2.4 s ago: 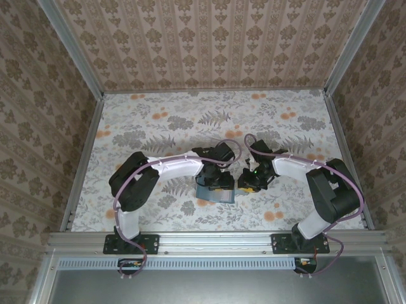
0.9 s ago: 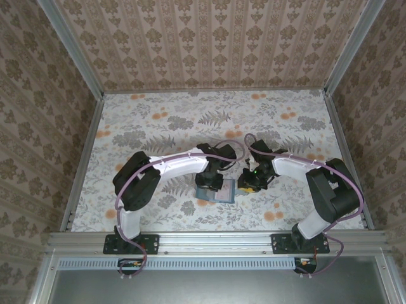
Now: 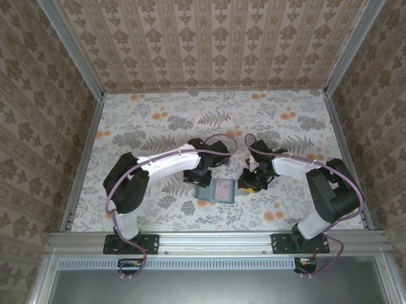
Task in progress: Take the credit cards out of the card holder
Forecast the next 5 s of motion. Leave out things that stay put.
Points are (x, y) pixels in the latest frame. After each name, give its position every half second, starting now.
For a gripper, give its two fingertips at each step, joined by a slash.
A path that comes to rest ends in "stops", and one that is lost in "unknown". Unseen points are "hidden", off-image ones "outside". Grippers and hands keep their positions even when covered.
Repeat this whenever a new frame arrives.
robot's left gripper: (191, 182)/(199, 184) (209, 183)/(213, 183) (216, 184)/(220, 184) (219, 186)/(221, 186) (217, 187)/(220, 187) (212, 189)/(215, 189) (217, 187)/(220, 187) stops
robot's right gripper: (240, 189)/(245, 190) (240, 187)/(245, 189) (231, 185)/(236, 187) (229, 185)/(233, 187) (226, 186)/(230, 188) (224, 185)/(231, 188) (226, 185)/(233, 188) stops

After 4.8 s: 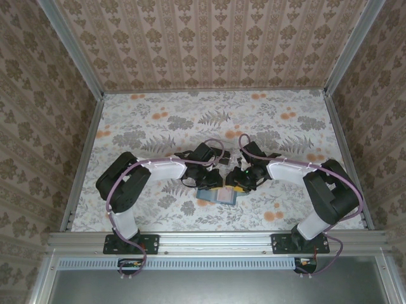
pink credit card: (225, 192) (225, 192) (224, 192) (221, 191) (221, 191) (220, 191) (219, 191) (217, 190) stops
robot's left gripper: (219, 188)/(221, 187) (219, 187)/(221, 187) (219, 187)/(221, 187) (215, 187)/(218, 187) (213, 184)/(217, 184) (214, 187)/(218, 186) (214, 185)/(215, 185) (208, 183)/(209, 183) (209, 184)/(212, 184) (213, 187)/(216, 187) (214, 188)/(214, 188)

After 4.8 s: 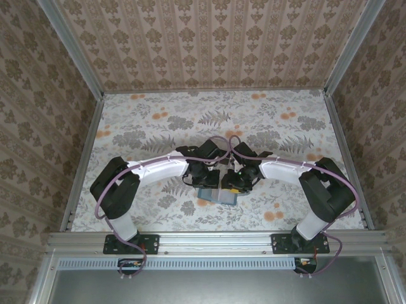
pink credit card: (215, 191) (213, 187) (208, 179) (210, 168) (213, 155) (219, 146) (221, 143) stops
robot's left gripper: (214, 188)/(215, 188) (211, 185)/(211, 185) (208, 177)/(208, 177) (208, 166)/(208, 166) (207, 157)/(207, 157) (215, 144)/(215, 144) (220, 144)/(219, 144) (221, 143)/(221, 143) stops
robot's right gripper: (224, 189)/(231, 191) (227, 185)/(234, 187) (238, 178)/(245, 180) (246, 174)/(253, 176) (250, 173)/(257, 175) stops

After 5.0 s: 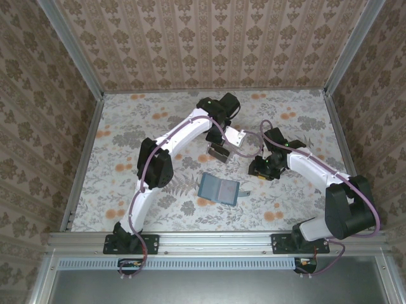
pink credit card: (223, 144) (223, 144) (220, 146) (217, 149) (215, 151) (216, 150) (216, 150) (216, 149) hidden hidden hidden
clear box with dark cards: (221, 149) (221, 149) (218, 153) (216, 156) stops
robot's left gripper: (221, 140)/(221, 140) (222, 139)/(222, 139) (222, 142)/(222, 142) (217, 144)/(217, 144) (215, 152)/(214, 153) (219, 140)/(216, 147) (216, 129)/(218, 136) (205, 136)/(211, 139) (219, 160)/(225, 160) (230, 182)/(235, 181) (233, 189)/(239, 188)
robot's right gripper: (251, 174)/(258, 176) (251, 174)/(258, 176) (251, 174)/(258, 176) (251, 174)/(258, 177) (251, 175)/(258, 177) (251, 175)/(258, 177) (249, 176)/(256, 179) (240, 186)/(246, 189) (239, 189)/(244, 191) (242, 194)/(247, 196) (242, 194)/(247, 195)

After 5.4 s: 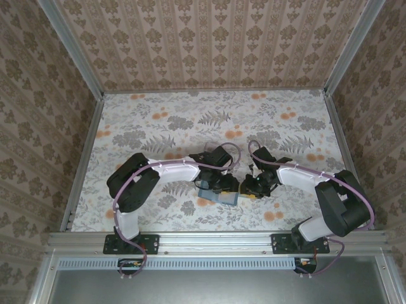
robot's left gripper: (230, 192)/(236, 192) (223, 191)/(230, 191) (229, 189)/(234, 190) (232, 191)/(236, 191) (221, 189)/(229, 190) (212, 186)/(220, 189) (210, 187)/(213, 189) (202, 191)/(204, 192) (192, 185)/(198, 186) (209, 184)/(213, 184) (214, 187)/(216, 187)
robot's right gripper: (242, 194)/(247, 195) (242, 194)/(247, 195) (242, 193)/(247, 195) (242, 193)/(247, 195) (242, 193)/(247, 195) (242, 194)/(247, 195) (242, 193)/(247, 195) (240, 190)/(245, 192) (239, 190)/(244, 191) (235, 188)/(240, 189) (227, 186)/(231, 188)

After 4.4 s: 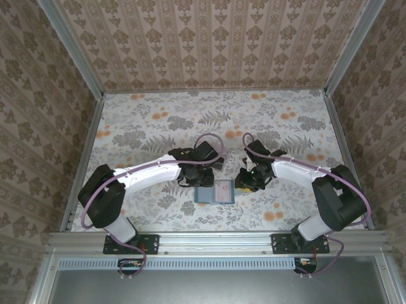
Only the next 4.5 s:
robot's left gripper: (205, 183)/(209, 183) (213, 187)/(216, 186) (217, 187)/(219, 187) (215, 189)/(217, 189) (213, 189)/(215, 189) (212, 187)/(215, 186) (214, 186)/(217, 185) (217, 189)/(221, 188) stops
robot's right gripper: (237, 188)/(242, 189) (227, 186)/(231, 187) (226, 188)/(231, 189) (223, 190)/(228, 191) (222, 190)/(227, 191) (222, 190)/(227, 192) (223, 191)/(228, 192) (224, 191)/(229, 193) (225, 191)/(230, 192) (226, 188)/(231, 189)

